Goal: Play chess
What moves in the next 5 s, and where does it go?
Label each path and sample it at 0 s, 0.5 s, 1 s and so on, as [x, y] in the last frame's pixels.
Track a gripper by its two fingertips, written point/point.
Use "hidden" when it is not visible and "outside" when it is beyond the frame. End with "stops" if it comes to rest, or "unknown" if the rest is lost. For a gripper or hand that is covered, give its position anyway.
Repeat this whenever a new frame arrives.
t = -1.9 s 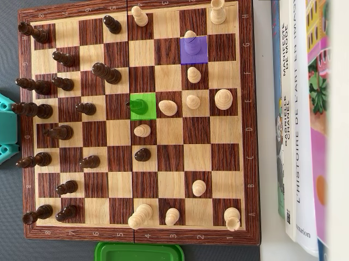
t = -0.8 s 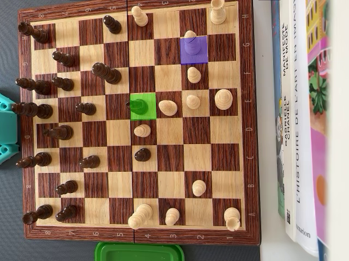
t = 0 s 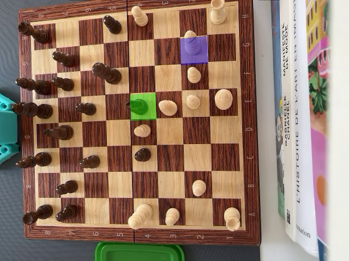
gripper: outside outside outside outside outside [121, 101]/[121, 120] [105, 87]/[106, 102] [107, 87]/[107, 100] [112, 84]/[113, 102] [125, 87]/[126, 103] [126, 95]/[127, 111]

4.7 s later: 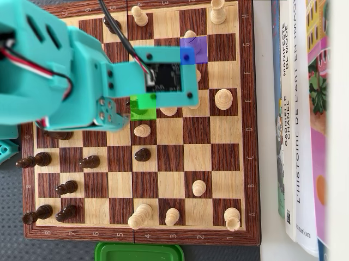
dark chess knight: [137, 107] [137, 107] [137, 107] [137, 107] [137, 107] [137, 107] [137, 105] [137, 104] [130, 100] hidden hidden
gripper: [126, 91]/[126, 107] [127, 95]/[127, 111] [131, 96]/[132, 111] [131, 96]/[132, 111] [131, 96]/[132, 111] [131, 97]/[131, 112] [131, 97]/[131, 106] [131, 97]/[131, 97] [131, 93]/[131, 93] [107, 103]/[107, 103] [79, 139]/[79, 139]

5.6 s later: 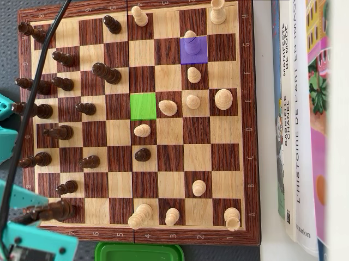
dark chess knight: [58, 211] [76, 236] [108, 257] [129, 257] [134, 254] hidden hidden hidden hidden hidden hidden
gripper: [44, 204]/[44, 204] [64, 240]/[64, 240] outside outside [128, 257]/[128, 257] [128, 256]/outside [130, 258]/outside [123, 211]/[122, 221] [113, 118]/[113, 128] [117, 49]/[118, 58] [143, 38]/[145, 46]

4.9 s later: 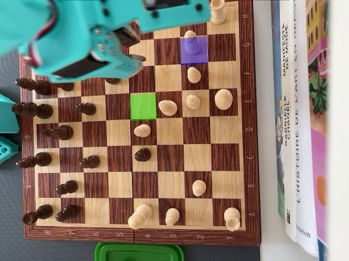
white chess bishop: [192, 43] [192, 43] [192, 43] [192, 43] [192, 43] [192, 43] [192, 43] [192, 43] [193, 42] [185, 41] [175, 40]
gripper: [136, 41]/[138, 50] [167, 30]/[169, 38] [184, 23]/[186, 32] [186, 28]/[189, 40] [193, 28]/[195, 39] [194, 29]/[197, 41] [194, 29]/[197, 40] [193, 34]/[195, 45] [193, 34]/[194, 39] [193, 34]/[194, 38] [175, 27]/[176, 31]

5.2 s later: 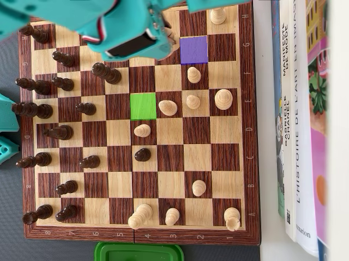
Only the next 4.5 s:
white chess bishop: [171, 40] [155, 55] [144, 76] [136, 89] [138, 99] [140, 106] stops
gripper: [167, 28]/[169, 32] [151, 46]/[152, 51] [141, 64]/[141, 69] [132, 84]/[133, 89] [132, 99]/[133, 103] [136, 98]/[136, 103] [136, 99]/[136, 103] [141, 98]/[141, 103] [136, 99]/[137, 103] [136, 99]/[137, 105]

